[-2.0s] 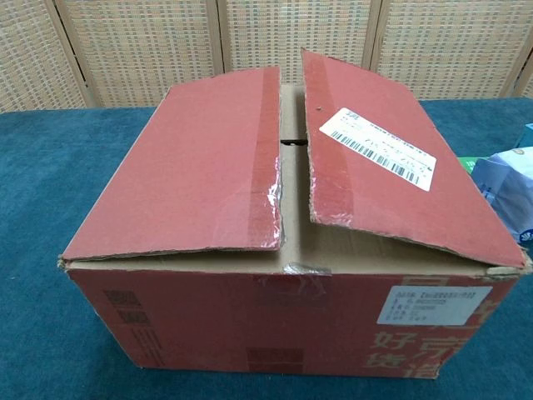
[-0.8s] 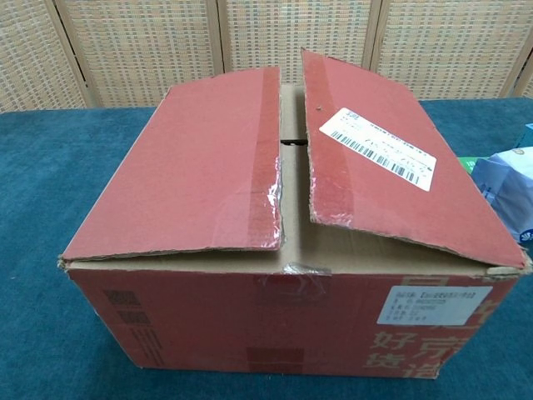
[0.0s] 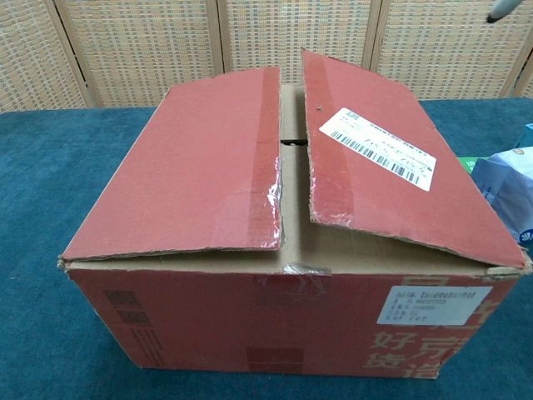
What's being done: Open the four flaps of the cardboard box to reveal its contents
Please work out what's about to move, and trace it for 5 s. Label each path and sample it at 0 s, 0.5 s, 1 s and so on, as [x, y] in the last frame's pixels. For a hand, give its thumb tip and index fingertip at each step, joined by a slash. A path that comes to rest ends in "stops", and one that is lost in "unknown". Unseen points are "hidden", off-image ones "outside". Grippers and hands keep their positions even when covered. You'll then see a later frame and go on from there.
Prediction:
right robot hand: [531, 0]/[491, 18] [447, 0]/[356, 24] [392, 15]/[313, 60] [372, 43]/[303, 92] [357, 53]/[291, 100] [343, 54]/[279, 101] [345, 63]/[283, 107] [358, 42]/[293, 87] [386, 0]/[314, 43] outside outside

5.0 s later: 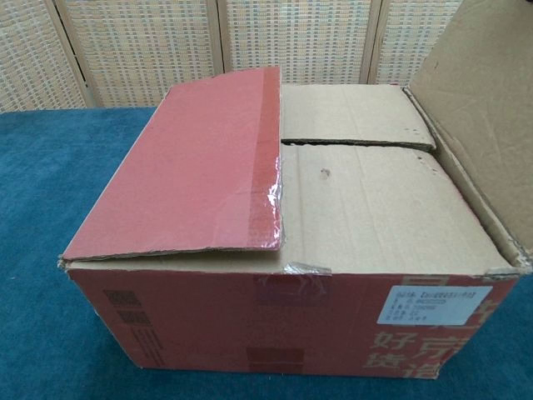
left robot hand: outside outside outside [38, 67]/[82, 28] [134, 88]/[216, 51] [242, 101]/[335, 85] [309, 119]/[388, 131] [300, 133]/[344, 175] [285, 117]/[321, 164] [265, 105]/[300, 156] [246, 57]/[289, 116]

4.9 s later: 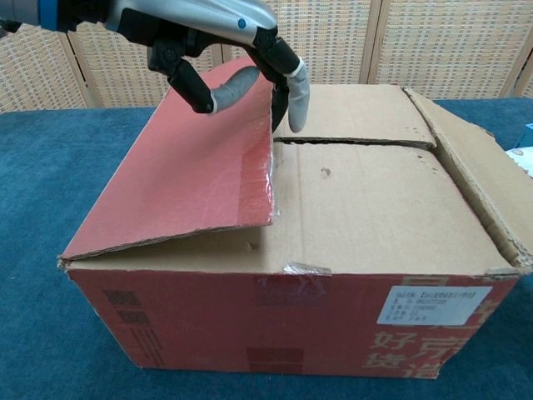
left robot hand: [255, 72]/[296, 128] [200, 11]/[251, 68] [104, 0]/[160, 11] [0, 0]/[10, 2] outside [52, 73]/[126, 1] [133, 115]/[202, 12] [168, 140]/[230, 42] [182, 150]/[241, 54] [186, 133]/[239, 28] [173, 47]/[225, 0]

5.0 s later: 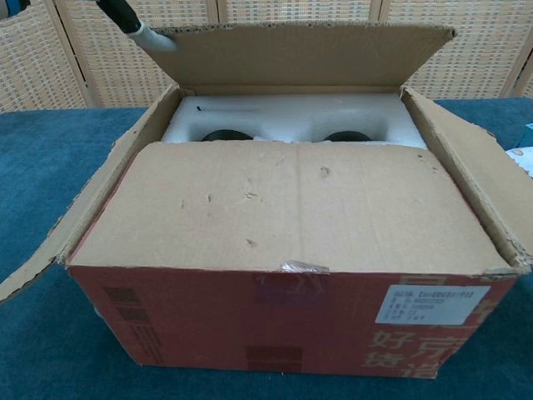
left robot hand: [173, 47]/[225, 0] [183, 3]/[232, 0] [194, 1]/[242, 0] outside [170, 20]/[217, 0] [178, 31]/[200, 35] [192, 75]/[194, 88] [205, 124]/[203, 127] [212, 139]/[209, 142] [204, 108]/[207, 118] [183, 35]/[197, 66]

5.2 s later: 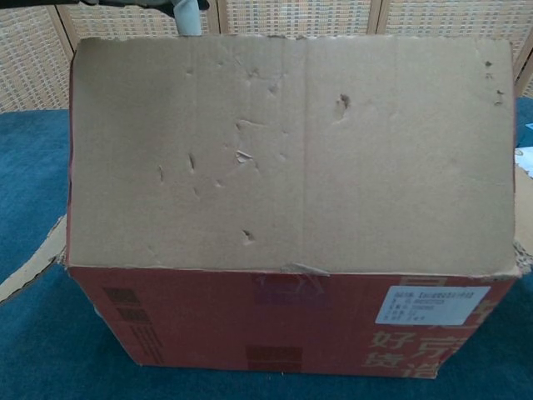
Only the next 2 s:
red cardboard box: [292, 223] [292, 223] [292, 223] [292, 238] [292, 238]
left robot hand: [173, 0]/[192, 43] outside [12, 104]/[104, 104] [0, 188]/[86, 152] [0, 80]/[76, 42]

